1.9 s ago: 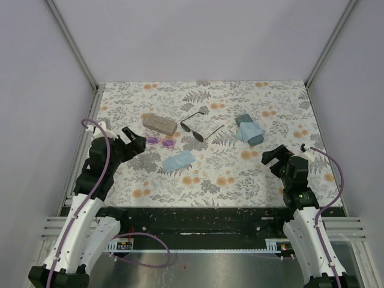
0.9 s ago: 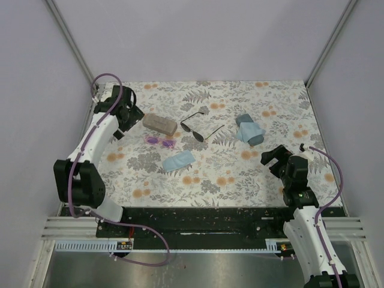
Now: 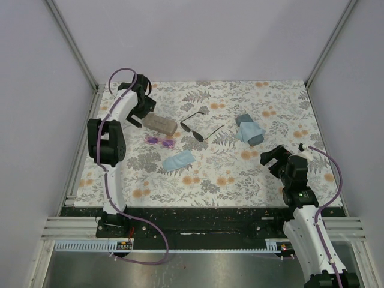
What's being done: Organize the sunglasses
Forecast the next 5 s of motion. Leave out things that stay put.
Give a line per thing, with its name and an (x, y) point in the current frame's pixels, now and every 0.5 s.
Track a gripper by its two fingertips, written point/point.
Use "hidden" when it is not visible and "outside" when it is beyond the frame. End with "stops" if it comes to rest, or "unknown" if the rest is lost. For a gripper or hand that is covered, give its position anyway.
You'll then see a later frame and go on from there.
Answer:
tan glasses case with green lining: (160, 124) (160, 124) (162, 124) (177, 123) (191, 121) (209, 123) (214, 123) (214, 127) (213, 132) (206, 140) (197, 150)
robot's left gripper: (140, 127)/(150, 112) (148, 128)/(156, 114) (150, 127)/(156, 117) (159, 109)/(166, 97) (187, 117)/(191, 108) (210, 115)/(209, 110) (216, 115)/(214, 110) (216, 118)/(216, 113) (207, 122)/(214, 118) (198, 134)/(211, 131) (187, 128)/(202, 129)
robot's right gripper: (262, 154)/(276, 165) (262, 154)/(276, 165) (262, 154)/(276, 165) (255, 154)/(269, 163) (234, 126)/(239, 131) (216, 130)/(216, 131) (216, 131)/(213, 132) (214, 133)/(212, 135) (212, 137)/(217, 139) (213, 139)/(224, 143) (223, 139)/(237, 142)

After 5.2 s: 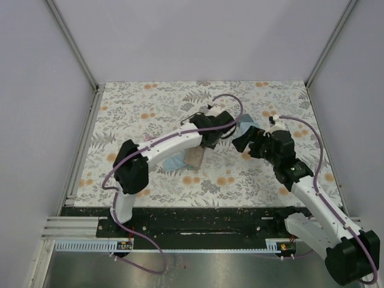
tan glasses case with green lining: (196, 153) (197, 166) (203, 168) (210, 168) (207, 167) (210, 165) (220, 153) (225, 148) stops
robot's left gripper: (190, 136)/(204, 141) (196, 148)/(208, 156) (199, 150)/(217, 159) (161, 139)/(180, 136) (153, 154)/(169, 146) (153, 154)/(168, 146) (155, 161)/(167, 156) (160, 164)/(170, 161) (163, 170)/(170, 168) (170, 168)/(170, 168) (163, 173)/(163, 173)
robot's right gripper: (233, 141)/(249, 145) (261, 143)/(278, 152) (260, 147)/(277, 157) (234, 156)/(248, 162) (217, 159)/(228, 163) (218, 166)/(220, 166) (230, 147)/(232, 148) (231, 146)/(242, 151) (235, 139)/(246, 143) (233, 139)/(243, 143) (203, 158)/(210, 158)

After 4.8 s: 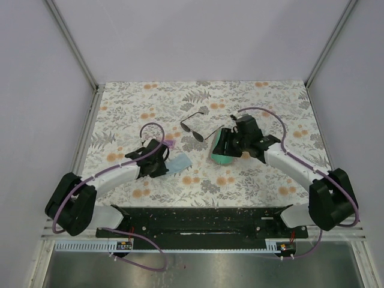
flat light blue cleaning cloth: (176, 164) (172, 170) (172, 170) (171, 170) (171, 170) (171, 169) (173, 169) (179, 167) (188, 161) (203, 155) (219, 149)
robot's left gripper: (164, 172)/(164, 172) (161, 179)/(161, 179) (162, 181)/(162, 181) (162, 181)/(162, 181) (162, 181)/(162, 181) (163, 180)/(163, 180) (164, 179)/(164, 179) (171, 176)/(171, 176) (183, 169)/(183, 169) (200, 162)/(200, 162) (215, 158)/(215, 158)
robot's right gripper: (214, 152)/(223, 153) (193, 164)/(199, 164) (188, 169)/(194, 168) (186, 168)/(192, 167) (183, 169)/(189, 168) (184, 167)/(186, 167) (185, 166)/(185, 166) (189, 162)/(189, 162) (197, 154)/(197, 154) (211, 145)/(211, 145) (225, 141)/(225, 141)

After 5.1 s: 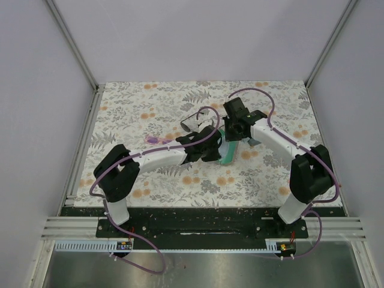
tan glasses case with green lining: (223, 148) (225, 148) (226, 148) (227, 148) (229, 149) (232, 151) (233, 152) stops
flat light blue cleaning cloth: (223, 148) (228, 150) (229, 150) (229, 150) (231, 151) (233, 153) (234, 154) stops
robot's left gripper: (219, 157)/(219, 157) (226, 158)/(226, 158) (228, 159)/(228, 159) (231, 161)/(231, 161) (233, 163)/(233, 163) (233, 164)/(233, 164) (232, 166)/(232, 166) (230, 166)/(232, 166) (228, 162)/(232, 163) (215, 143)/(225, 144) (213, 147)/(224, 148)
robot's right gripper: (229, 139)/(229, 139) (234, 141)/(234, 141) (233, 140)/(233, 140) (236, 138)/(236, 138) (238, 140)/(238, 140) (240, 146)/(241, 146) (242, 145)/(245, 145) (242, 141)/(245, 142) (242, 144)/(244, 145) (243, 141)/(246, 141) (246, 149)/(252, 151)

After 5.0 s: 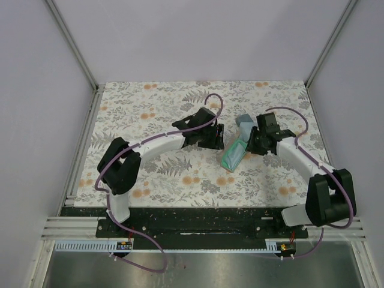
tan glasses case with green lining: (235, 154) (234, 154) (234, 154) (231, 155) (218, 160) (211, 166) (210, 166) (207, 166) (200, 166) (173, 153) (149, 140)
flat light blue cleaning cloth: (235, 155) (235, 155) (235, 155) (233, 157) (221, 163) (214, 169) (212, 169) (210, 169) (204, 169) (177, 156) (153, 141)
robot's left gripper: (213, 147)/(224, 148) (207, 145)/(217, 146) (194, 149)/(204, 150) (184, 150)/(195, 150) (180, 160)/(194, 158) (193, 170)/(204, 163) (201, 169)/(208, 160) (202, 168)/(208, 162) (195, 168)/(202, 162) (166, 156)/(172, 149) (135, 146)/(138, 136)
robot's right gripper: (246, 149)/(252, 151) (241, 154)/(246, 156) (240, 157)/(243, 159) (238, 160)/(239, 160) (225, 164)/(225, 164) (218, 169)/(219, 169) (218, 170)/(218, 170) (216, 169)/(220, 170) (214, 159)/(220, 159) (207, 144)/(214, 143) (186, 136)/(195, 132)

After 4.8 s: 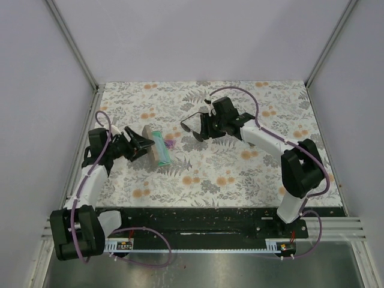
tan glasses case with green lining: (157, 146) (140, 132) (124, 119) (125, 121) (136, 126) (163, 138) (172, 149) (179, 157) (183, 161) (187, 162) (188, 161)
flat light blue cleaning cloth: (161, 148) (144, 133) (129, 119) (130, 121) (141, 127) (167, 139) (176, 151) (183, 159) (187, 163) (191, 163) (191, 163)
purple sunglasses: (160, 142) (160, 142) (160, 142) (167, 147) (181, 153) (203, 162) (216, 171) (222, 175) (222, 174) (215, 171) (212, 170)
robot's left gripper: (148, 150)/(154, 142) (130, 136)/(130, 126) (118, 125)/(115, 115) (116, 124)/(112, 114) (129, 130)/(129, 120) (160, 146)/(164, 137) (166, 157)/(171, 148) (170, 159)/(175, 151) (175, 164)/(181, 156) (180, 164)/(185, 157) (180, 164)/(186, 158)
robot's right gripper: (200, 137)/(209, 135) (170, 142)/(179, 135) (162, 143)/(170, 134) (161, 143)/(163, 141) (177, 149)/(180, 147) (213, 154)/(216, 153) (218, 171)/(226, 170) (219, 174)/(227, 172) (222, 173)/(224, 172) (214, 166)/(217, 166) (209, 170)/(220, 169)

